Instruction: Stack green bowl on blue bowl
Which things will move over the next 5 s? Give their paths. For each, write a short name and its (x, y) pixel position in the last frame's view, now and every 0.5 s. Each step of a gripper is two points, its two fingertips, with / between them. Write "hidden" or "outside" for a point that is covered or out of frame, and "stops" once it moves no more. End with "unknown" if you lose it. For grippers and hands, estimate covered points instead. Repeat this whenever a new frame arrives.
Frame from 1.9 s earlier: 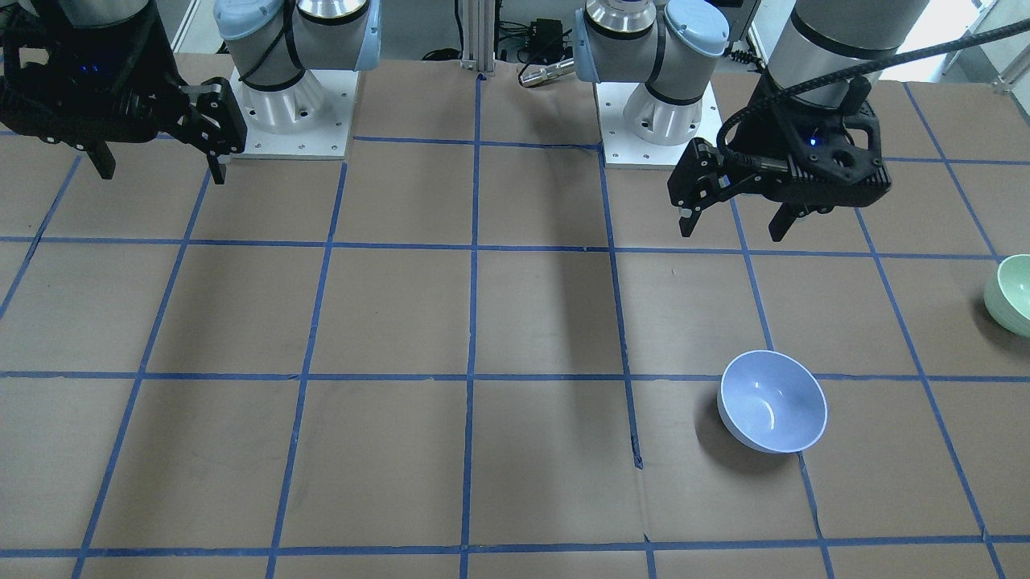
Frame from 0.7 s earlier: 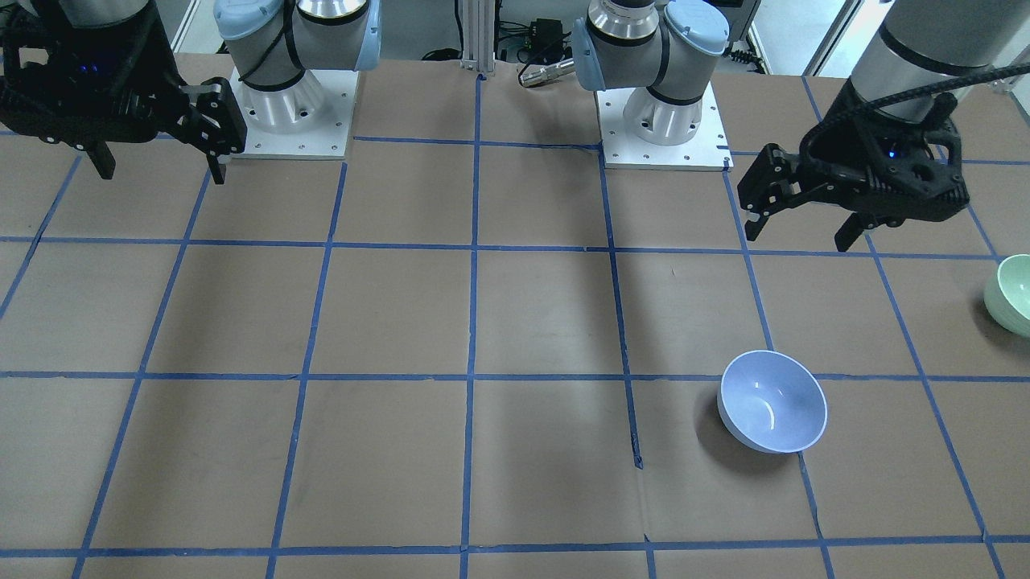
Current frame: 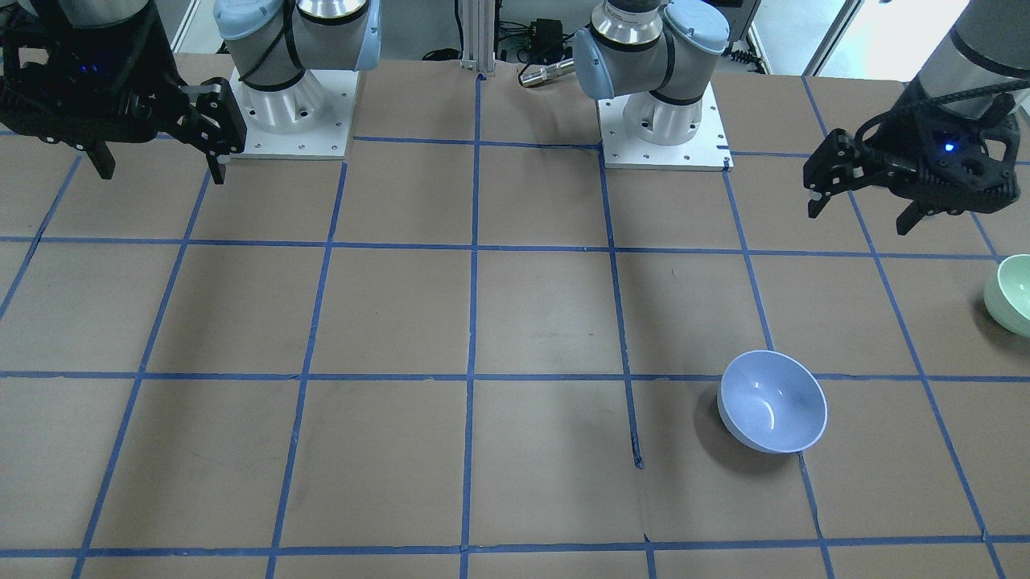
robot's left gripper: (908, 228)/(829, 207) (961, 226)/(894, 187) (1028, 232)/(969, 191) outside/(993, 199) outside/(1016, 211) outside/(1016, 229) (1022, 283)/(995, 241) (1017, 291)/(990, 249) (1013, 292)/(989, 254) (1010, 288)/(991, 258) (1003, 286)/(987, 262)

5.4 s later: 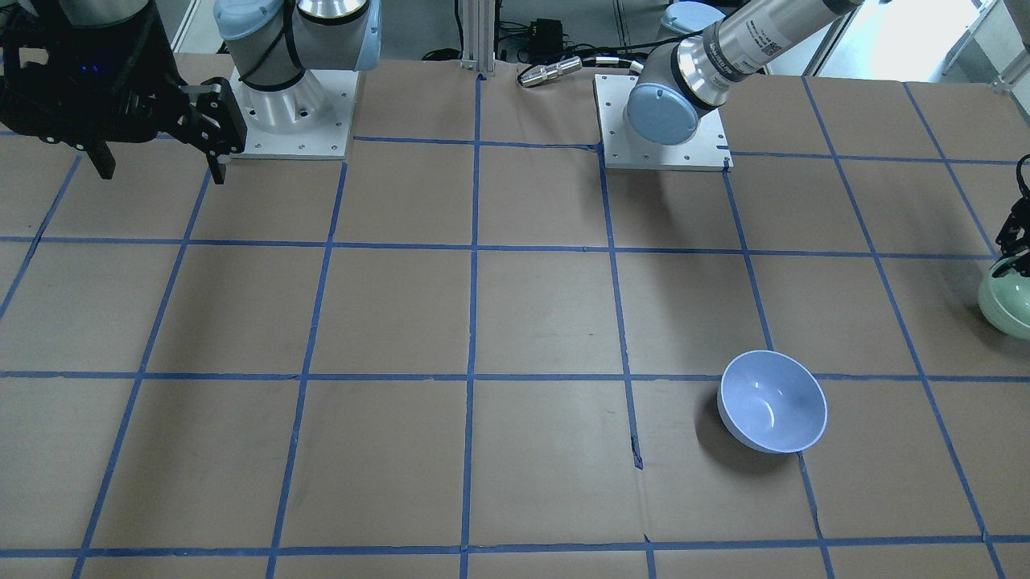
green bowl: (1025, 298) (1026, 298) (1027, 300) (1028, 302) (991, 323) (946, 347) (901, 372) (859, 380) (818, 389) (812, 389) (791, 394)
robot's left gripper: (996, 276)/(991, 268) (995, 273)/(993, 270) (1003, 273)/(1000, 270) (1025, 272)/(1024, 270) outside (989, 309)/(987, 306) (861, 321)/(859, 318) (787, 333)/(786, 330) (785, 346)/(784, 343) (778, 346)/(777, 343) (776, 356)/(771, 344)

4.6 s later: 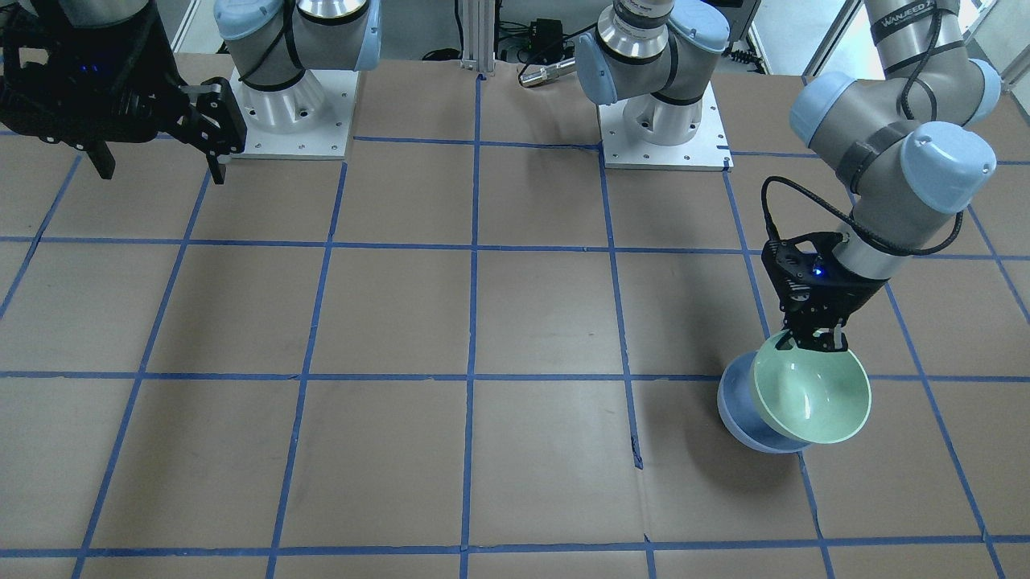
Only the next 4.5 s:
green bowl: (811, 389) (787, 395) (777, 397) stops
robot's left gripper: (777, 346)/(776, 344) (776, 357)/(771, 346) (796, 374)/(770, 325) (799, 363)/(755, 309) (774, 324)/(710, 277) (746, 275)/(668, 247) (754, 230)/(673, 219) (747, 215)/(669, 212) (743, 194)/(664, 190) (742, 191)/(662, 187)

